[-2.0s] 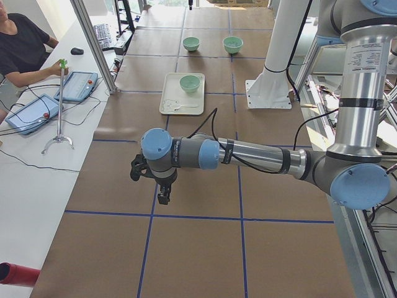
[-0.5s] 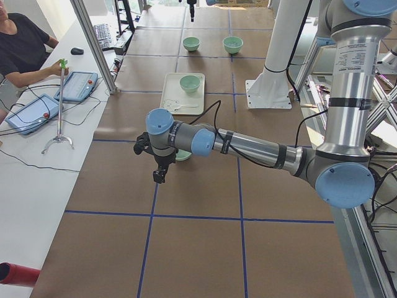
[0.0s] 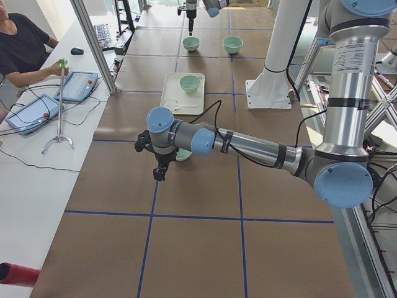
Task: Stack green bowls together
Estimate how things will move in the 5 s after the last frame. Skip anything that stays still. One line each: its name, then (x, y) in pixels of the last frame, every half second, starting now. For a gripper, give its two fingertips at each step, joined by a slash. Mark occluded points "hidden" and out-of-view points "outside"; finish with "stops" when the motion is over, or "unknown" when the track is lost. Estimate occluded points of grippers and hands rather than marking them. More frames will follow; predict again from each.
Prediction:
green bowl: (191, 44) (191, 44) (191, 44) (187, 44) (182, 49) (184, 60) (187, 70) (189, 78) (190, 80) stops
left gripper: (158, 181)/(161, 177) (158, 180)/(161, 176) (158, 179)/(161, 175) (158, 175)/(160, 171) (158, 172)/(160, 167) (157, 171)/(160, 167) (157, 171)/(160, 167) (157, 170)/(160, 166) (159, 169)/(161, 164) (161, 167)/(163, 163) (167, 167)/(168, 162)
right gripper: (190, 35)/(191, 34) (190, 38)/(191, 37) (189, 41)/(190, 40) (187, 42)/(187, 41) (185, 46)/(185, 45) (186, 56)/(187, 55) (190, 66)/(190, 65) (192, 74)/(193, 72) (189, 72)/(193, 69) (187, 68)/(192, 65) (185, 58)/(190, 55)

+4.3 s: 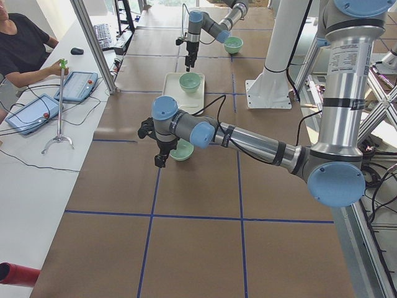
green bowl: (181, 150) (181, 150) (181, 150) (180, 145) (178, 126) (176, 106) (184, 83) (187, 78) stops
left gripper: (159, 168)/(162, 163) (165, 167)/(167, 163) (171, 166)/(172, 162) (175, 160)/(175, 156) (174, 139)/(175, 136) (174, 118)/(174, 116) (182, 92)/(182, 91) (187, 86)/(187, 84) (189, 86)/(189, 84) (188, 90)/(188, 87) (187, 95)/(187, 92)
right gripper: (187, 71)/(192, 68) (186, 61)/(191, 58) (184, 51)/(189, 48) (183, 44)/(188, 40) (183, 43)/(188, 39) (182, 42)/(188, 39) (182, 39)/(187, 35) (182, 38)/(187, 34) (182, 37)/(187, 34) (182, 35)/(187, 31) (182, 32)/(186, 28)

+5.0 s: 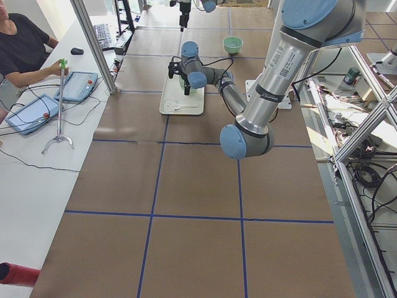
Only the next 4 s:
left gripper: (187, 95)/(187, 92) (170, 129)/(172, 126) (154, 164)/(156, 160) (150, 184)/(153, 180) (157, 193)/(160, 189) (164, 202)/(166, 197) (167, 207)/(169, 202) stops
right gripper: (182, 32)/(186, 28) (182, 21)/(185, 18) (182, 10)/(184, 9) (182, 6)/(184, 5) stops

